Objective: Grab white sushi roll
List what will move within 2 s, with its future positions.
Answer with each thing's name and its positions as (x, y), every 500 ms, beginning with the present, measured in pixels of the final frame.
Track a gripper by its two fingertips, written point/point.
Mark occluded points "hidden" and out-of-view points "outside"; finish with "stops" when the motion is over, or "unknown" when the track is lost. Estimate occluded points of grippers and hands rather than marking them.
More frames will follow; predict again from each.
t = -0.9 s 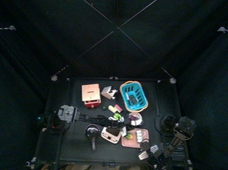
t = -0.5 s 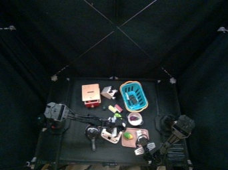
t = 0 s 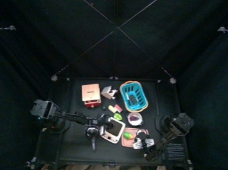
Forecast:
robot's left gripper: (116, 127)/(115, 130) (107, 125)/(107, 127) (100, 122)/(99, 124) (98, 121)/(98, 124) (98, 121)/(98, 124)

